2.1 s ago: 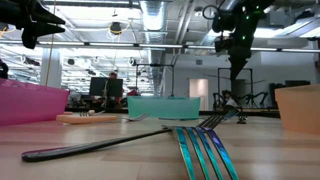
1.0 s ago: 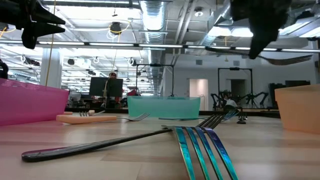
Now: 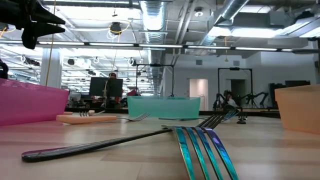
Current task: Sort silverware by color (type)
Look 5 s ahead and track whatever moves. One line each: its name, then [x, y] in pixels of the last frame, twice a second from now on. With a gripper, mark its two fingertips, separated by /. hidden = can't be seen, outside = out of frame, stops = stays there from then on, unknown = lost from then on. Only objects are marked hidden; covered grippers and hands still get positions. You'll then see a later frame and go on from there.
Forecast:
robot's right gripper: outside outside outside outside outside outside outside outside outside outside [238, 42]/[239, 48]

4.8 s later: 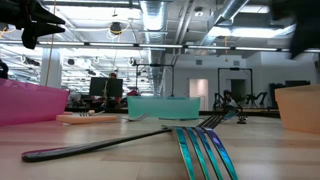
peach-handled fork: [88, 114] [88, 114] [88, 114] [88, 114] [88, 114] [88, 114] [89, 114] [91, 114] [97, 114] [104, 115] [106, 116]
robot's right gripper: [294, 53]/[295, 59] [184, 27]/[185, 32] [134, 50]/[140, 54] [99, 78]/[107, 79] [86, 90]/[95, 91] [84, 109]/[94, 110] [94, 122]/[100, 122] [99, 129]/[99, 129] [102, 115]/[102, 115] [103, 110]/[103, 110] [99, 109]/[108, 107]

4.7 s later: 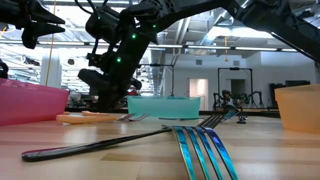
peach-handled fork: [106, 116] [106, 116] [106, 116] [105, 116] [103, 116] [108, 115] [100, 100] [87, 82] [70, 63] [50, 45] [32, 34]
robot's right gripper: [100, 111]/[103, 110] [98, 108]/[108, 107] [100, 108]/[108, 107] [103, 125]/[111, 123] [108, 127]/[110, 126] [106, 116]/[108, 116] [107, 109]/[109, 109] [97, 84]/[99, 84] [69, 60]/[70, 59] [42, 39]/[42, 37] [26, 28]/[26, 25]

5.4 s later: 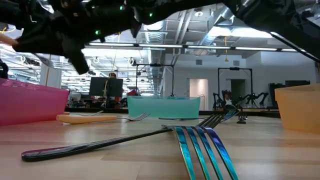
peach-handled fork: [26, 50] [22, 48] [24, 30] [25, 28] [25, 49] [24, 69] [23, 79] [21, 80] [21, 80] hidden hidden
robot's right gripper: [18, 49]/[17, 46] [11, 40]/[11, 37] [11, 16]/[11, 14] [7, 4]/[7, 2] [17, 39]/[17, 37] [18, 65]/[17, 62] [17, 79]/[16, 75] [19, 88]/[18, 84] [19, 88]/[16, 82] [16, 82]/[15, 75] [16, 83]/[14, 71]

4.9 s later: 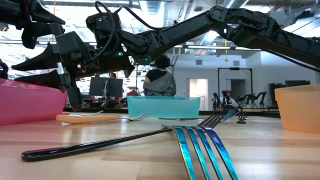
robot's left gripper: [66, 30]/[66, 24] [66, 30]/[66, 24] [66, 30]/[66, 24] [66, 30]/[66, 24] [66, 30]/[66, 24] [66, 29]/[66, 23] outside outside outside outside outside
robot's right gripper: [16, 83]/[14, 72] [12, 72]/[12, 61] [6, 48]/[10, 39] [42, 55]/[44, 48] [95, 58]/[94, 54] [121, 56]/[119, 55] [180, 17]/[177, 20] outside [229, 9]/[226, 14] [200, 40]/[200, 43] [190, 36]/[189, 41]

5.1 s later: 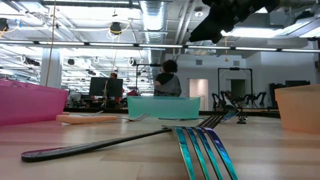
iridescent blue fork: [198, 118] [198, 118] [198, 118] [198, 118] [197, 118] [195, 118] [183, 104] [163, 81] [146, 54] [153, 57] [153, 59]
robot's left gripper: outside outside [91, 22]/[87, 13] [94, 27]/[91, 19] [94, 27]/[91, 19] [94, 36]/[92, 29] [94, 33]/[91, 26] [89, 43]/[87, 37] [88, 54]/[86, 48] [88, 58]/[87, 53] [89, 59]/[87, 53]
robot's right gripper: [190, 36]/[189, 40] [182, 68]/[183, 70] [184, 103]/[187, 101] [193, 129]/[196, 125] [197, 130]/[198, 129] [191, 124]/[191, 124] [175, 105]/[175, 105] [157, 83]/[158, 83] [143, 51]/[144, 52] [153, 59]/[154, 59] [152, 57]/[152, 57]

